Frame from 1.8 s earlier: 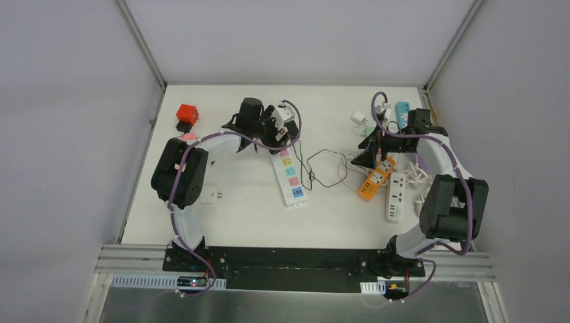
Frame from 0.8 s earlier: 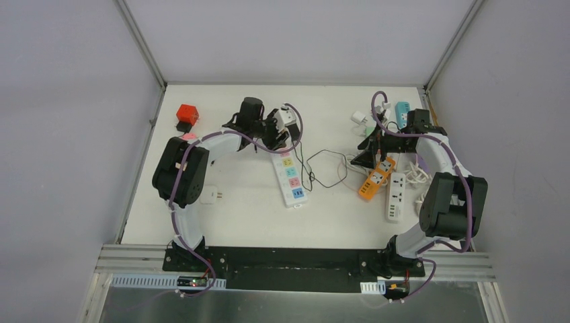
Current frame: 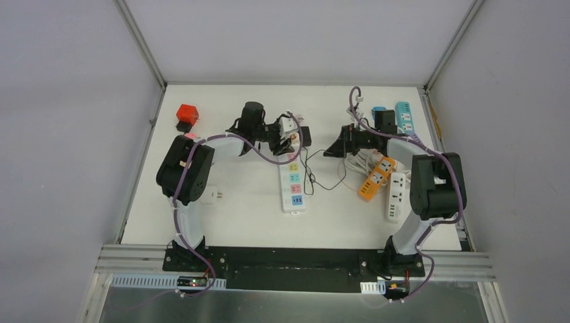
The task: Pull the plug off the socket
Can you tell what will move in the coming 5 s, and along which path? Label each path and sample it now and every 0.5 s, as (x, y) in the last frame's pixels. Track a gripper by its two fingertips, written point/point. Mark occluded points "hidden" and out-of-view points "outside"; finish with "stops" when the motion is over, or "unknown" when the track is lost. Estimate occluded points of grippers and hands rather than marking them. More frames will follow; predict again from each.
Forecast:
black power adapter: (305, 137) (309, 139) (313, 142) (313, 142) (313, 141) (313, 141) (313, 141) (314, 141) (316, 140) (318, 139) (322, 138)
white power strip with colored sockets: (291, 174) (295, 177) (298, 179) (298, 180) (298, 180) (299, 181) (301, 181) (304, 182) (309, 183) (316, 183) (330, 181)
white cube adapter: (293, 140) (297, 143) (302, 145) (302, 145) (301, 145) (300, 145) (299, 145) (300, 147) (301, 149) (305, 150) (310, 152)
robot's left gripper: (297, 134)/(299, 146) (305, 139)/(306, 151) (306, 140)/(306, 152) (306, 141)/(306, 153) (305, 141)/(306, 153) (304, 137)/(306, 153) (300, 130)/(305, 151) (298, 129)/(303, 150) (300, 128)/(304, 149) (285, 109)/(297, 126) (295, 133)/(301, 150)
robot's right gripper: (324, 153)/(332, 149) (320, 147)/(328, 145) (316, 134)/(320, 142) (312, 136)/(315, 142) (309, 142)/(310, 145) (309, 140)/(310, 143) (309, 140)/(310, 143) (313, 139)/(316, 142) (313, 140)/(317, 142) (315, 139)/(319, 141) (319, 138)/(324, 138)

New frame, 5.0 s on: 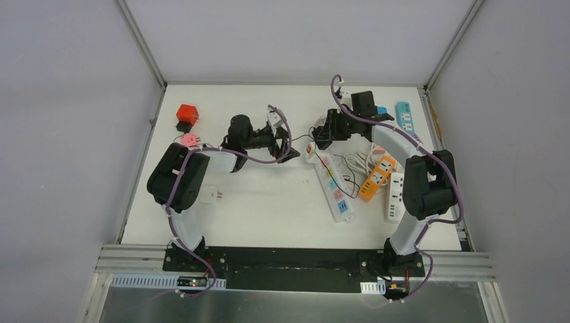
robot's left gripper: (295, 134)/(302, 151) (305, 143)/(312, 162) (310, 143)/(316, 161) (314, 145)/(318, 155) stops

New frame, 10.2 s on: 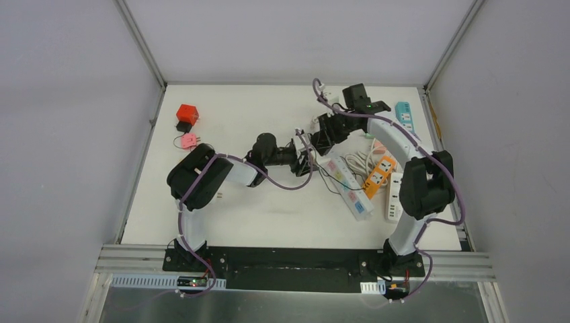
black power adapter: (322, 143) (317, 145) (315, 146) (316, 148) (314, 150) (314, 154) (315, 155) (317, 153) stops
white cube adapter: (313, 160) (311, 162) (310, 164) (310, 165) (307, 168) (308, 173) (308, 175) (308, 173) stops
robot's left gripper: (316, 149)/(319, 160) (317, 148)/(320, 160) (316, 149)/(319, 160) (315, 152)/(317, 163) (310, 150)/(318, 166) (289, 154)/(302, 162) (290, 173)/(299, 166) (303, 169)/(310, 163) (307, 169)/(314, 163) (310, 169)/(317, 163) (312, 169)/(319, 163)
robot's right gripper: (317, 147)/(322, 144) (320, 145)/(325, 143) (321, 145)/(326, 143) (315, 147)/(320, 145) (310, 153)/(314, 151) (311, 161)/(314, 159) (314, 157)/(318, 154) (315, 154)/(320, 151) stops

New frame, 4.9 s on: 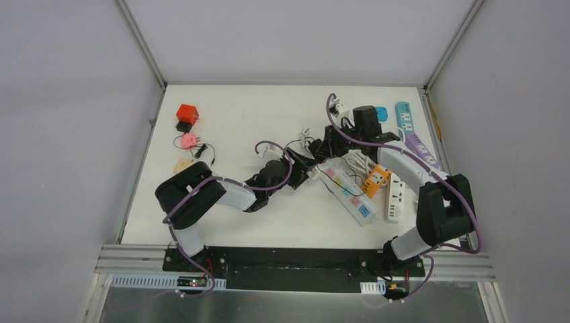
white power strip with colored sockets: (345, 188) (345, 188) (345, 188) (347, 189) (350, 191) (347, 189) (345, 186) (344, 185) (339, 184) (333, 182) (333, 182)
robot's left gripper: (312, 170)/(320, 163) (314, 168)/(320, 163) (311, 169)/(317, 164) (311, 169)/(317, 164) (312, 170)/(319, 166) (311, 171)/(317, 166) (308, 169)/(314, 164) (310, 167)/(315, 163) (302, 173)/(313, 167) (291, 177)/(305, 176) (269, 155)/(286, 161)
robot's right gripper: (316, 152)/(321, 150) (317, 151)/(322, 149) (316, 153)/(321, 150) (320, 153)/(325, 150) (322, 155)/(328, 152) (317, 156)/(323, 152) (325, 148)/(331, 145) (319, 149)/(324, 146) (323, 146)/(328, 144) stops

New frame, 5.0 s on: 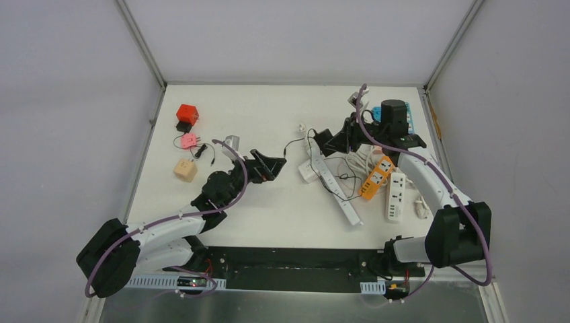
black power adapter: (326, 143) (320, 147) (315, 152) (314, 155) (315, 156) (309, 151) (284, 135) (249, 111) (221, 65) (206, 29) hidden
robot's left gripper: (268, 155)/(285, 161) (287, 159)/(300, 169) (301, 146)/(312, 155) (309, 145)/(316, 151) (312, 150)/(315, 152) (312, 149)/(313, 151) (282, 128)/(284, 130) (239, 104)/(243, 105) (212, 56)/(217, 55) outside outside
robot's right gripper: (325, 145)/(328, 141) (321, 150)/(322, 146) (316, 156)/(316, 152) (315, 157)/(315, 154) (314, 158)/(314, 155) (315, 163)/(314, 153) (324, 161)/(324, 148) (328, 156)/(331, 143) (328, 155)/(331, 142) (328, 154)/(331, 142) (323, 163)/(331, 148)

